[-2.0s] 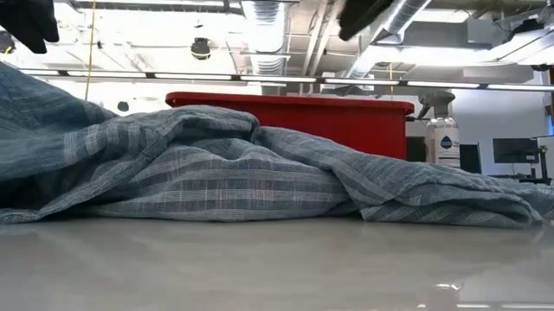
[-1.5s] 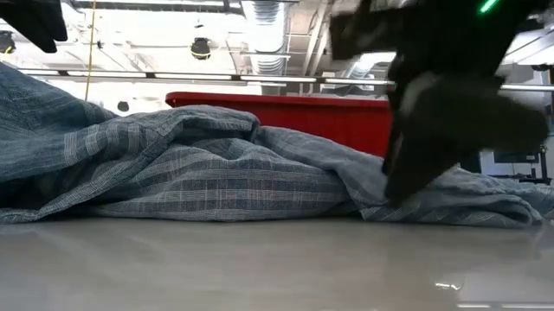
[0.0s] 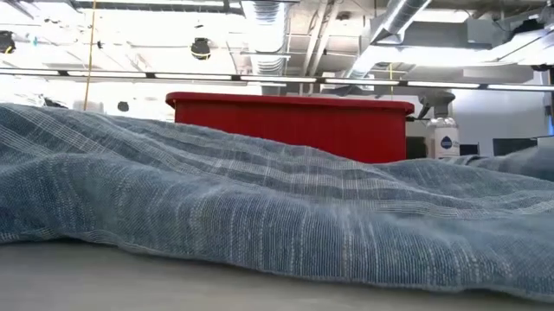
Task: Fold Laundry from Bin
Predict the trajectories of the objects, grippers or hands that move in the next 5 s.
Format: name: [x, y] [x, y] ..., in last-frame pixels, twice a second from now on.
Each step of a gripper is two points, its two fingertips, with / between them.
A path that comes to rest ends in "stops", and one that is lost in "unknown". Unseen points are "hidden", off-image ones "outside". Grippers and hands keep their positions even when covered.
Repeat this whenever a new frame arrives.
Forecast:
blue plaid garment: [264, 201] [264, 201] [264, 201] [264, 201] [264, 201] [264, 194] [265, 185] [264, 180] [254, 185] [250, 194] [246, 202]
robot's left gripper: outside outside [192, 17]/outside [194, 21]/outside [193, 27]/[205, 5] [187, 79]/[197, 65] [180, 154]/[188, 138] [113, 218]/[117, 210] outside outside outside
robot's right gripper: outside outside [330, 91]/[338, 103] [298, 160]/[308, 172] [275, 183]/[282, 189] [255, 131]/[255, 131] [259, 106]/[259, 106] [248, 59]/[249, 59] [277, 70]/[282, 69] [386, 54]/[376, 65] [478, 169]/[476, 165]

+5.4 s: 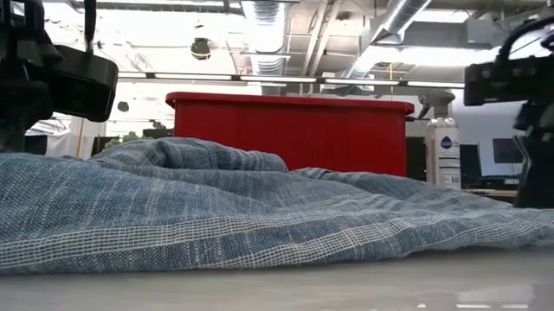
blue plaid garment: [242, 209] [253, 218] [241, 207] [234, 200] [235, 202] [251, 204] [257, 206] stops
robot's left gripper: outside [15, 189]/[14, 179] [129, 26]/[132, 13] [76, 26]/[76, 25] outside outside [16, 87]/[16, 87] [205, 16]/[205, 16] [335, 47]/[335, 47] [398, 82]/[398, 82] [392, 98]/[392, 98]
robot's right gripper: [526, 242]/[526, 242] outside outside [500, 109]/[500, 110] [507, 136]/[507, 136] outside outside [427, 89]/[430, 92] [370, 156]/[378, 163] [354, 182]/[364, 187] [354, 213]/[362, 214]

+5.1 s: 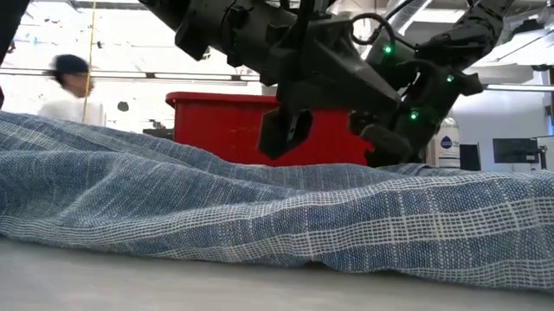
blue plaid garment: [260, 209] [260, 209] [270, 203] stops
robot's left gripper: [390, 101]/[390, 101] [363, 194]/[363, 194] [358, 248]/[358, 248] [345, 276]/[345, 276] [347, 274]/[347, 274] [352, 267]/[352, 267] stops
robot's right gripper: [353, 215]/[360, 215] [360, 198]/[360, 198] [372, 126]/[372, 126] [379, 12]/[377, 27] [394, 125]/[390, 128] [388, 159]/[369, 163] [403, 172]/[385, 175] [381, 166]/[361, 168] [395, 176]/[376, 179] [410, 189]/[396, 192] [419, 168]/[419, 168]

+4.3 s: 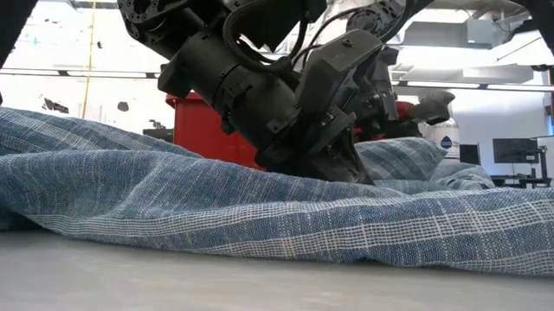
blue plaid garment: [268, 205] [268, 205] [272, 202] [268, 205] [265, 207] [264, 207] [264, 207] [264, 207] [264, 203] [254, 195] [247, 192]
robot's left gripper: [351, 265]/[351, 265] [350, 266]/[350, 266] [350, 268]/[350, 268] [350, 269]/[350, 269] [355, 151]/[355, 151] [336, 74]/[336, 74] [289, 160]/[289, 160] [271, 206]/[271, 206] [203, 193]/[203, 193] [201, 158]/[201, 158] [240, 170]/[240, 170]
robot's right gripper: [401, 190]/[380, 194] [407, 188]/[407, 188] [426, 136]/[426, 136] [412, 169]/[411, 166] [410, 115]/[420, 123] [438, 167]/[441, 168] [466, 183]/[466, 183] [497, 212]/[497, 212] outside outside outside

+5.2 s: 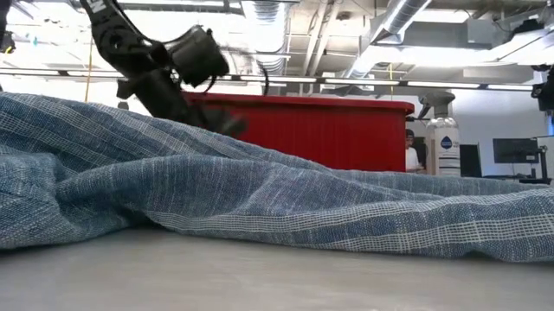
blue plaid garment: [247, 192] [246, 192] [242, 190] [248, 191] [254, 192] [260, 193] [255, 190] stops
robot's left gripper: [226, 195]/[226, 195] [169, 205]/[169, 205] [206, 128]/[206, 128] [118, 57]/[118, 57] outside outside outside outside outside outside outside

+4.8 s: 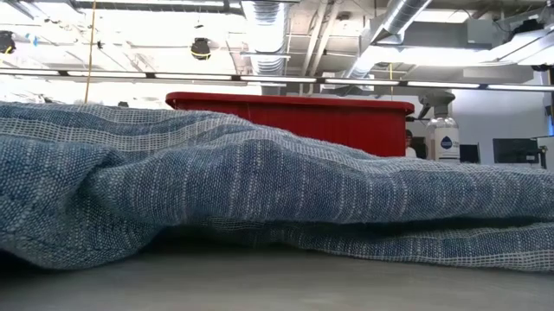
blue plaid garment: [255, 190] [251, 181] [247, 173] [259, 158] [272, 144] [277, 144] [277, 154] [277, 155] [275, 155] [268, 163] [258, 181]
robot's right gripper: outside outside outside outside outside outside outside outside outside [524, 238]/[524, 238] [459, 216]/[459, 216]

